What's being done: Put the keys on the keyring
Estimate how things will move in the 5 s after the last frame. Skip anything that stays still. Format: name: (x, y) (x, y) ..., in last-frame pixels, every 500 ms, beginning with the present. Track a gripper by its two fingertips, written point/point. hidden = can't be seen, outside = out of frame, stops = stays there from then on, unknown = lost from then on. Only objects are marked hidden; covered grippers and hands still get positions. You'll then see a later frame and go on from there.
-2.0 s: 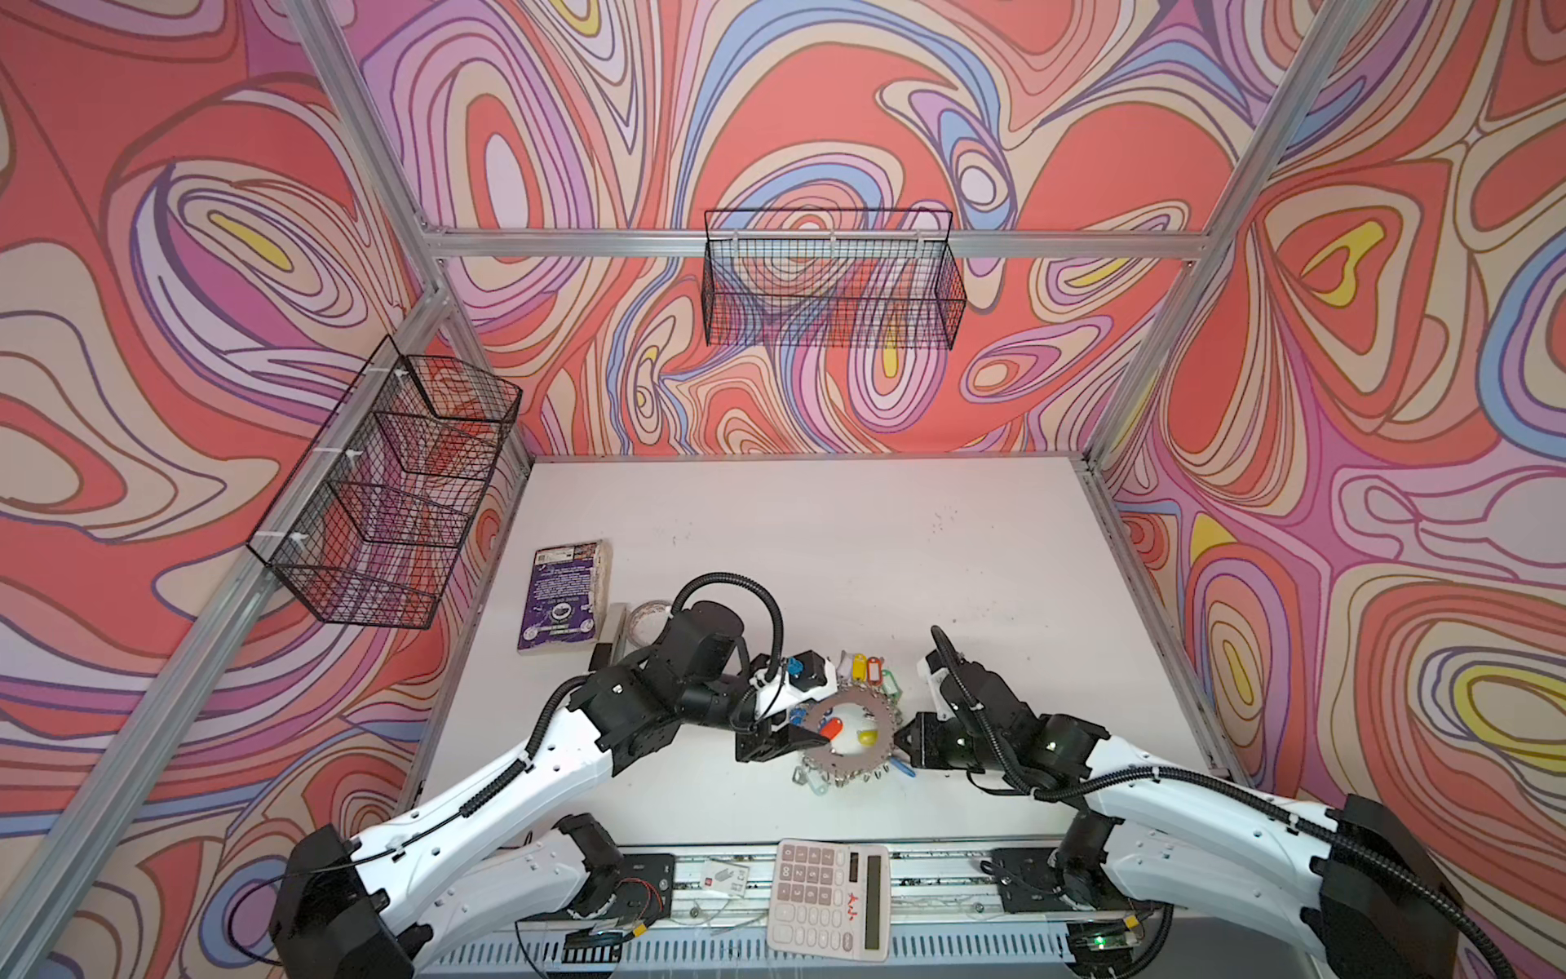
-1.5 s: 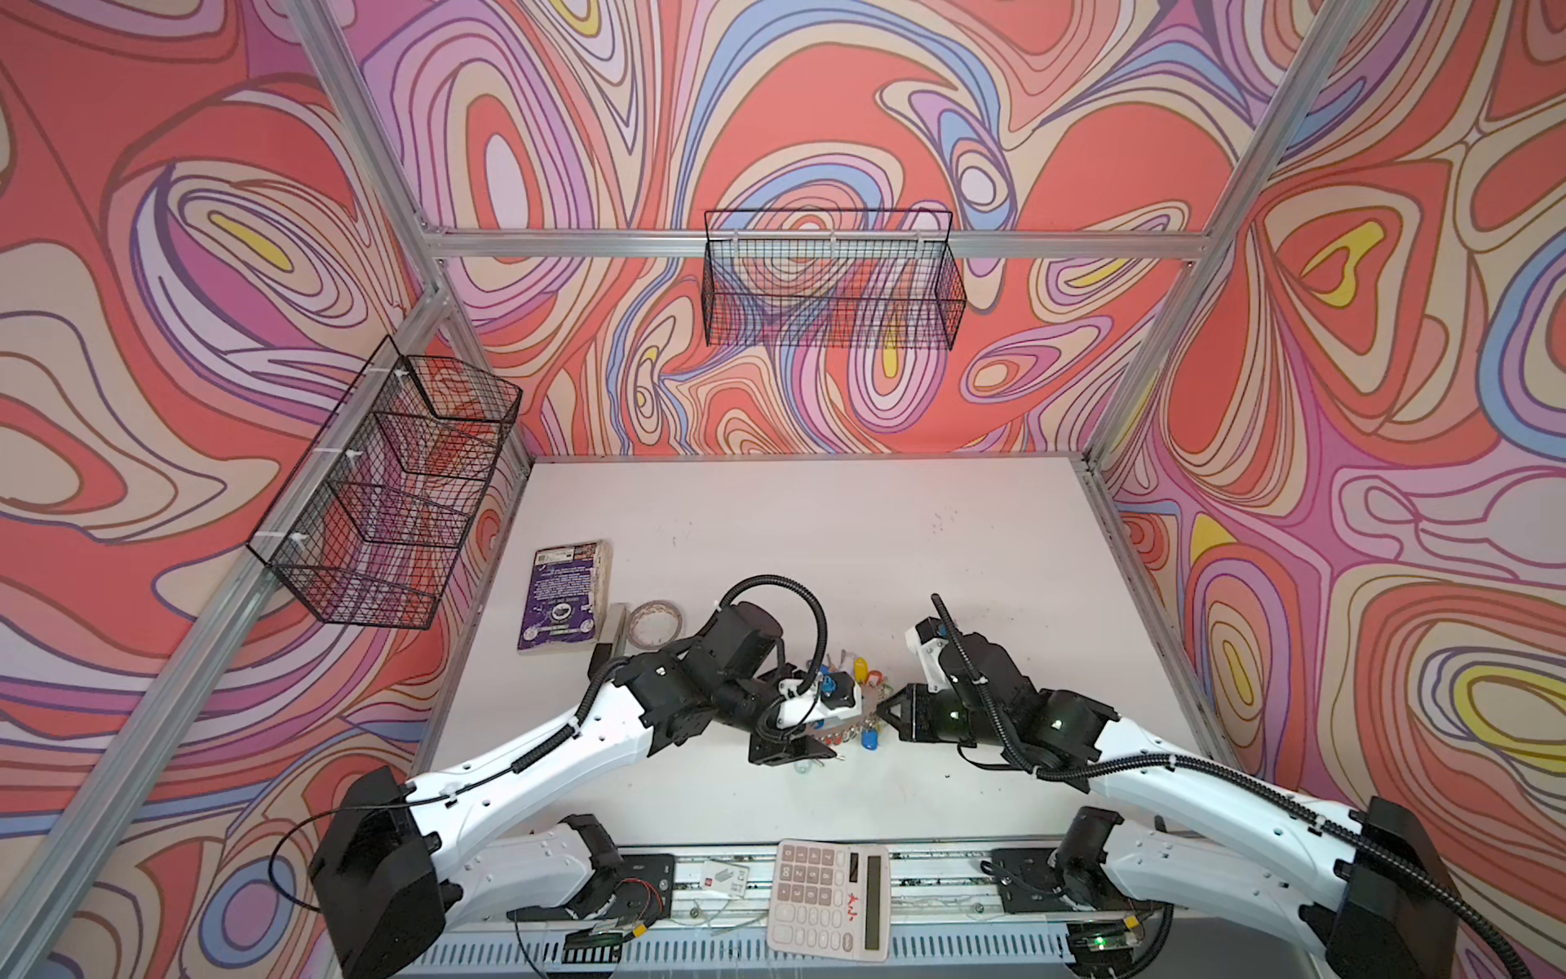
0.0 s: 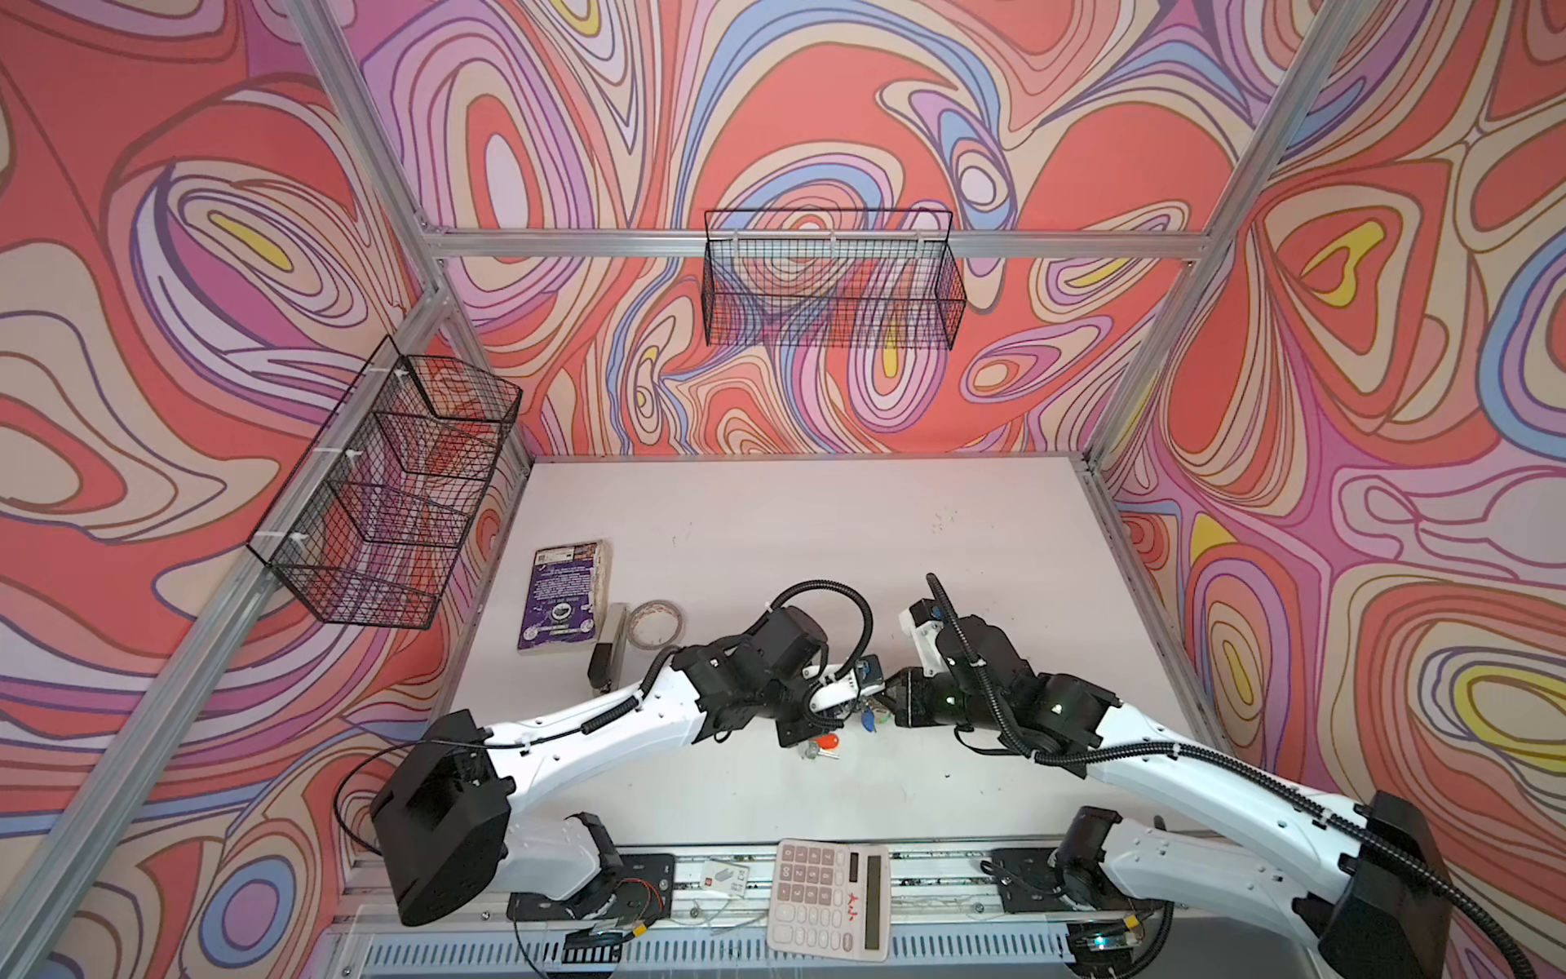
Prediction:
robot's left gripper: (837, 706)/(838, 711) (834, 711)/(835, 715) (836, 713)/(837, 717) (832, 709)/(834, 713) (828, 675)/(831, 678) (826, 669)/(830, 672) (825, 669)/(828, 672) (824, 668)/(828, 672) (823, 669)/(827, 673) (807, 687)/(810, 692) (788, 669)/(804, 699)
robot's right gripper: (874, 691)/(874, 691) (861, 687)/(866, 687) (868, 680)/(879, 679) (890, 671)/(906, 662) (874, 650)/(896, 632) (846, 646)/(858, 632) (851, 639)/(854, 635) (850, 640)/(855, 635) (853, 637)/(853, 637) (834, 652)/(834, 652) (835, 667)/(835, 667)

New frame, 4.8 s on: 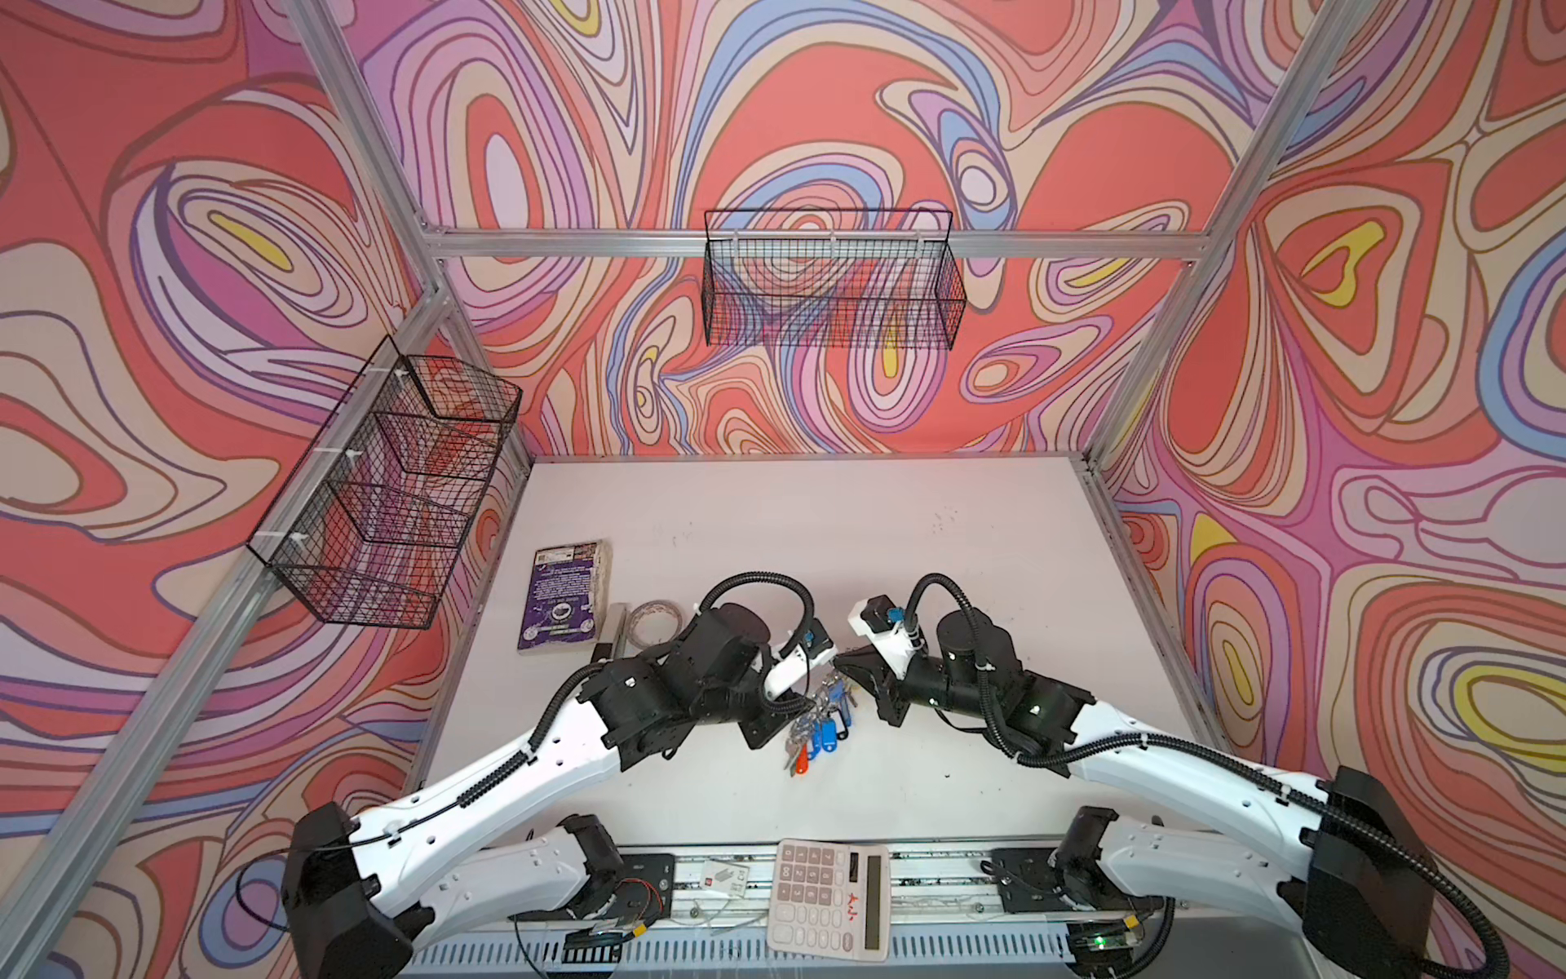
large metal keyring with tagged keys: (817, 710) (817, 718) (818, 723) (820, 724) (825, 713) (836, 694) stops
robot's left gripper: (797, 678)/(812, 705) (795, 664)/(802, 688) (823, 659)/(826, 682) (829, 670)/(830, 677) (832, 672)/(833, 672) (827, 649)/(827, 649) (832, 649)/(832, 649) (834, 640)/(834, 641) stops
robot's right gripper: (834, 662)/(834, 662) (834, 671)/(834, 671) (833, 671)/(833, 671) (832, 670)/(832, 670) (836, 670)/(842, 658) (857, 662)/(868, 646) (853, 655)/(865, 637) (848, 644)/(851, 639) (849, 641)/(849, 641) (843, 645)/(843, 645) (864, 644)/(868, 635)

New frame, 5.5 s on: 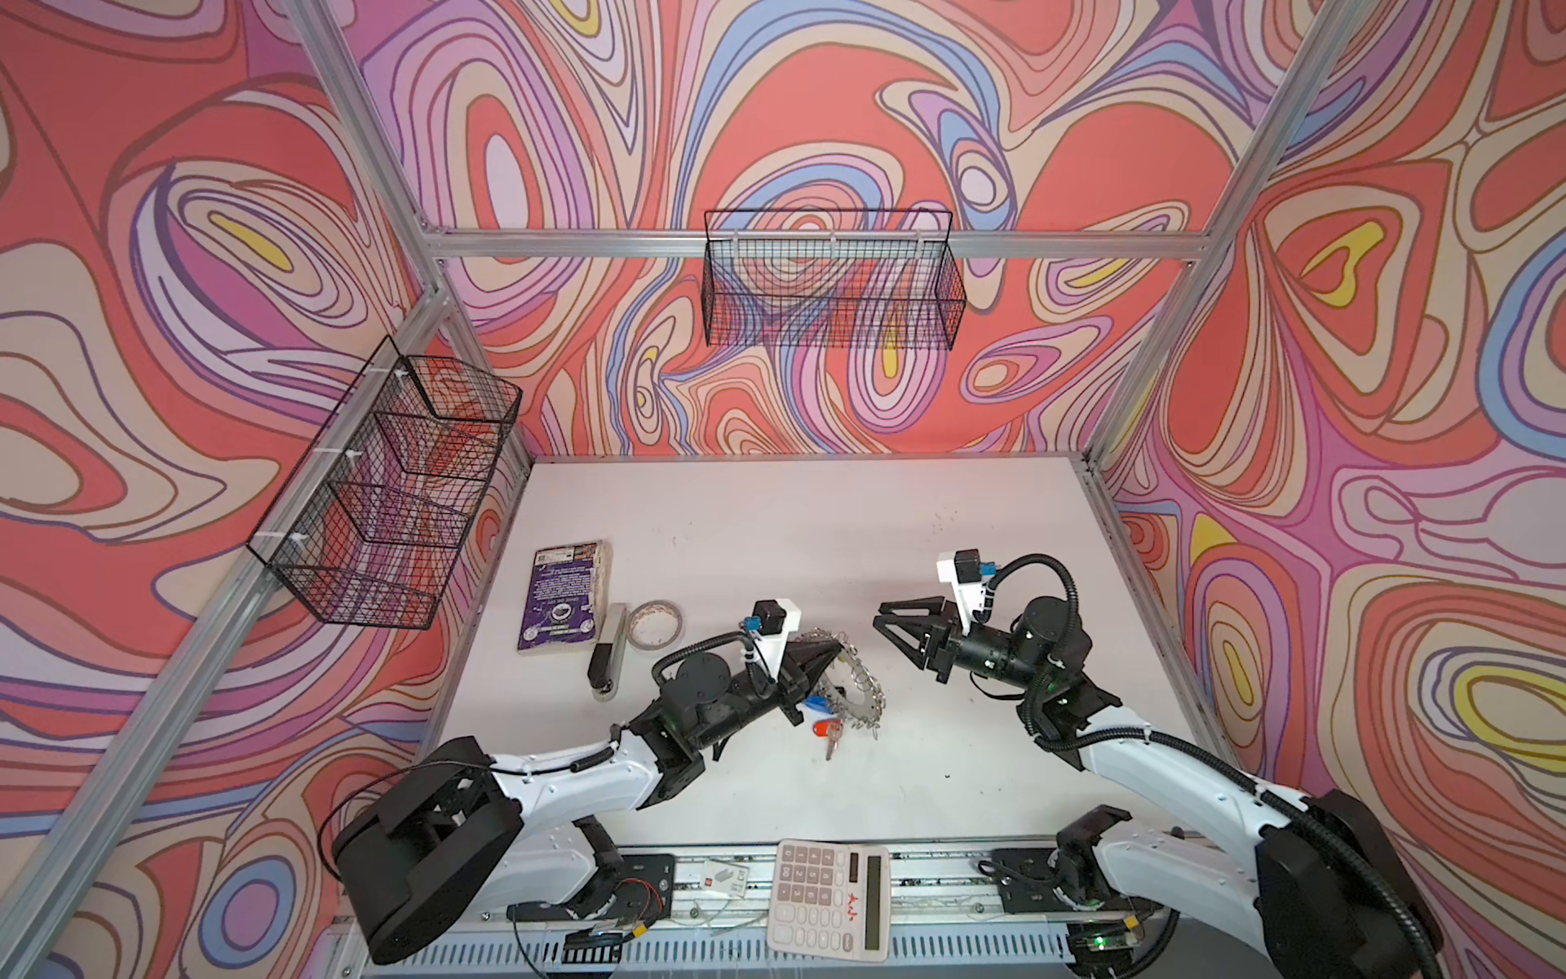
robot's right gripper: (875, 619)/(880, 609) (861, 630)/(862, 620) (859, 627)/(859, 623) (855, 629)/(855, 628) (857, 632)/(857, 632) (853, 638)/(853, 638) (851, 643)/(851, 643) (849, 650)/(849, 650) (847, 652)/(847, 652) (846, 653)/(846, 653) (873, 627)/(878, 612)

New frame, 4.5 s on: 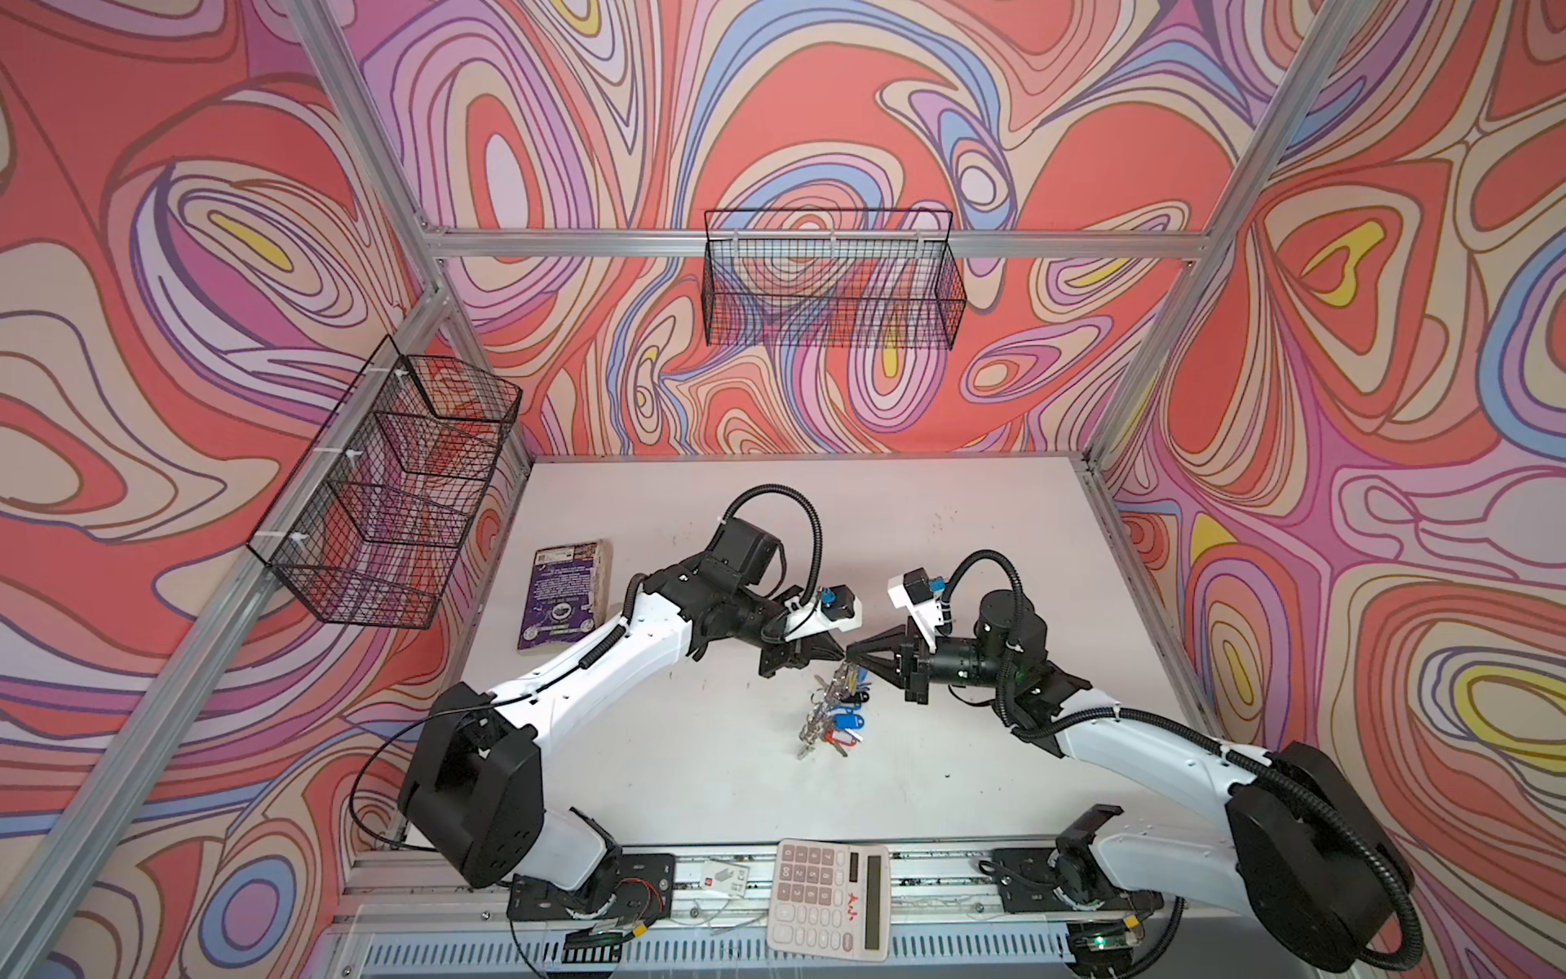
large metal keyring with tagged keys: (830, 702) (839, 693) (854, 695) (868, 688) (872, 686) (871, 685) (878, 680) (882, 676) (887, 672) stops
robot's left gripper: (842, 657)/(842, 657) (836, 655)/(836, 655) (851, 652)/(851, 652) (858, 641)/(858, 642) (868, 640)/(868, 641) (868, 639)/(868, 639) (870, 638)/(871, 638) (881, 622)/(881, 622) stops
robot's right gripper: (846, 653)/(846, 653) (873, 627)/(878, 612) (875, 624)/(885, 606) (891, 594)/(906, 598) (883, 609)/(892, 615) (883, 612)/(883, 612) (886, 618)/(886, 618) (878, 637)/(878, 637) (903, 591)/(917, 603) (889, 597)/(892, 600) (891, 603)/(891, 603)

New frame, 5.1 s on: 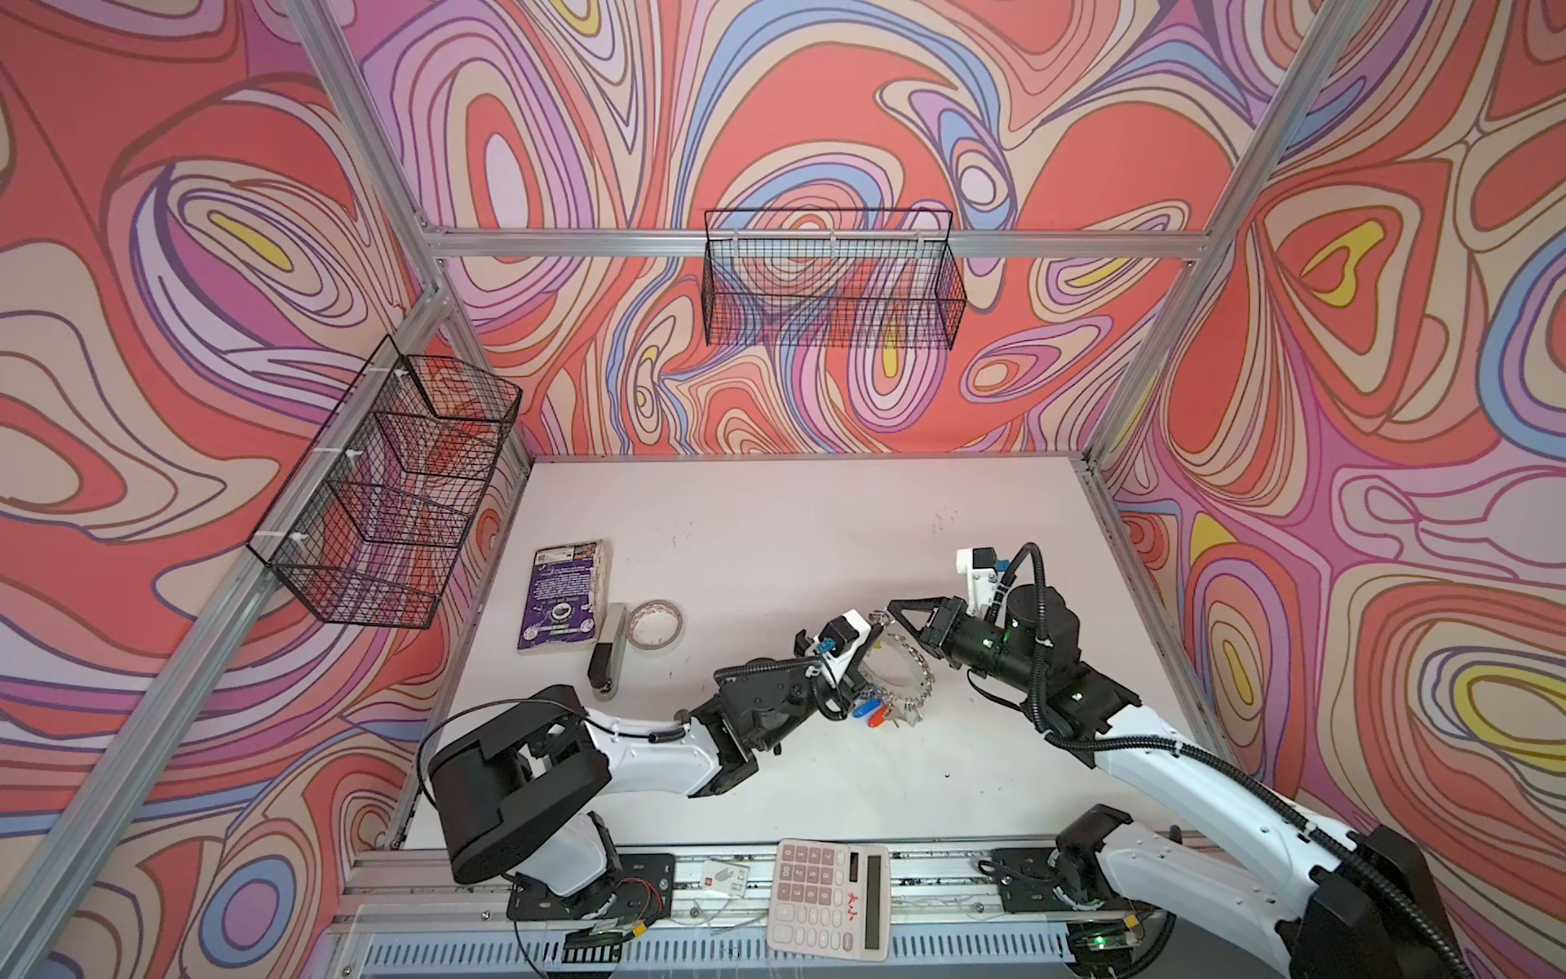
large metal keyring with tagged keys: (896, 671) (886, 676) (859, 666) (883, 666) (858, 657) (872, 672) (866, 664) (865, 662) (859, 671) (840, 677) (835, 700)
robot's left gripper: (881, 627)/(882, 627) (882, 626)/(882, 626) (880, 618)/(880, 619) (865, 620)/(866, 620) (849, 610)/(849, 610) (867, 607)/(867, 607) (862, 602)/(862, 602) (860, 601)/(860, 601) (853, 614)/(853, 615) (835, 637)/(844, 651) (821, 626)/(825, 646)
robot's right gripper: (890, 605)/(890, 605) (887, 610)/(887, 610) (878, 625)/(881, 629) (926, 598)/(938, 610) (879, 594)/(886, 589) (867, 601)/(869, 593) (866, 604)/(867, 599) (864, 601)/(864, 601) (861, 611)/(861, 611) (856, 627)/(856, 627) (849, 638)/(849, 638)

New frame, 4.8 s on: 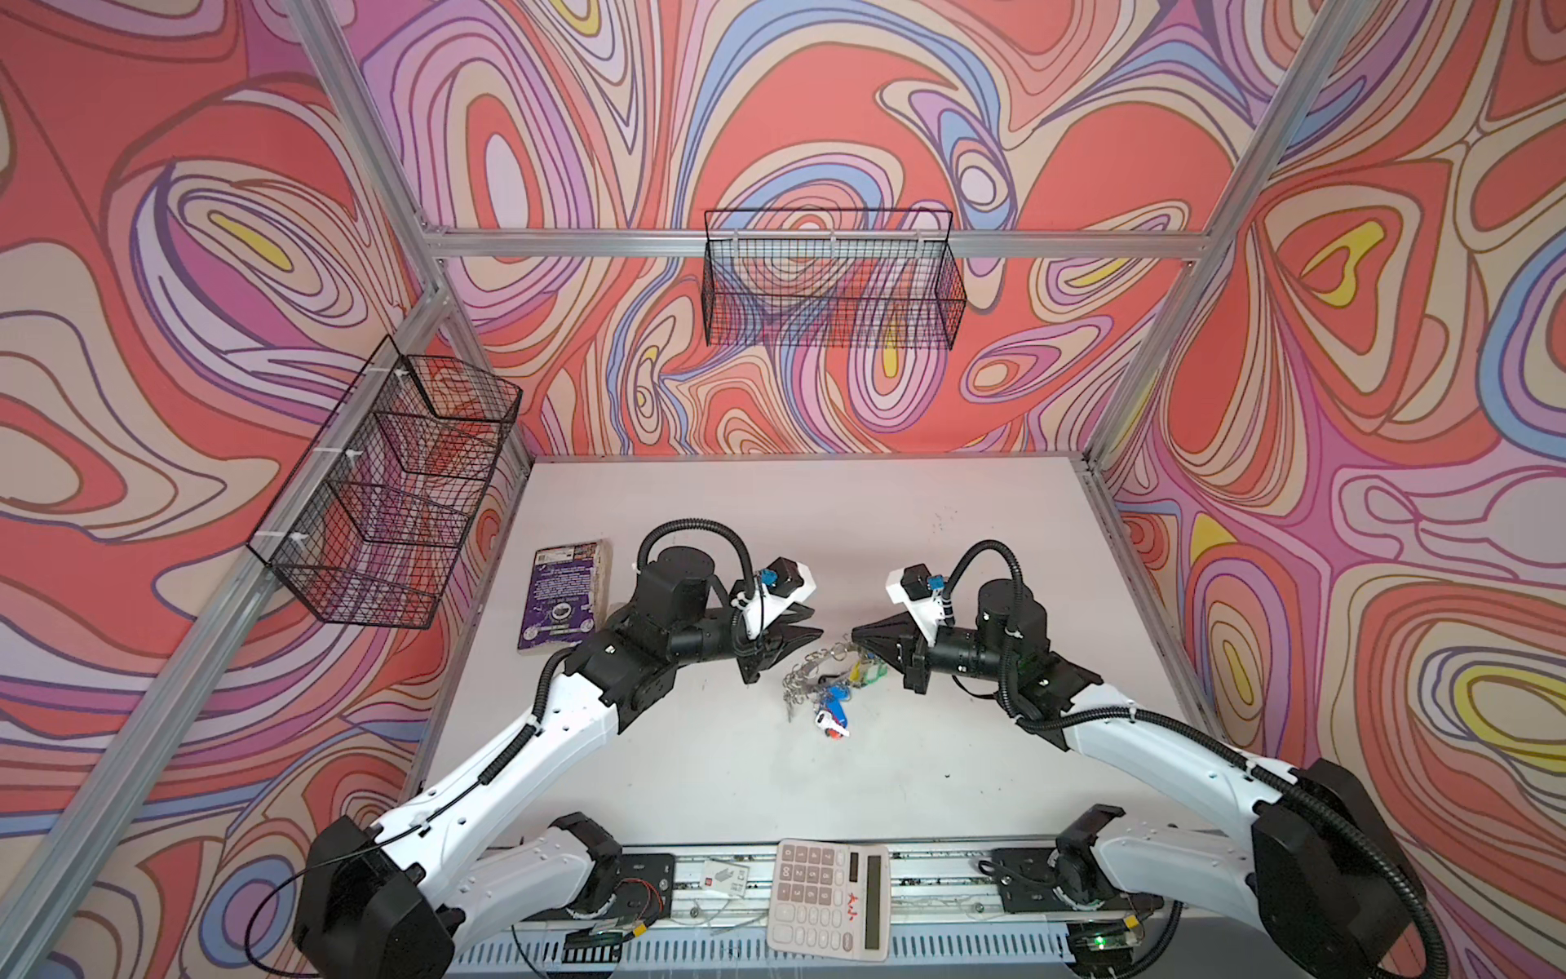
large metal keyring with tagged keys: (827, 678) (846, 732) (854, 754) (854, 754) (853, 754) (852, 754) (843, 736) (831, 713) (826, 702) stops
robot's left gripper: (814, 616)/(821, 635) (832, 630)/(834, 648) (824, 653)/(826, 677) (809, 665)/(823, 733) (804, 664)/(822, 734) (802, 659)/(821, 730) (799, 651)/(821, 720) (805, 648)/(823, 708) (809, 650)/(823, 691) (810, 663)/(824, 704) (811, 674)/(827, 711)
robot's right gripper: (852, 635)/(852, 635) (847, 637)/(847, 637) (872, 635)/(880, 631) (878, 752)/(896, 750) (876, 765)/(890, 762) (886, 765)/(886, 765) (868, 721)/(868, 721) (849, 682)/(849, 682) (852, 653)/(852, 653) (844, 643)/(844, 643) (843, 638)/(843, 638)

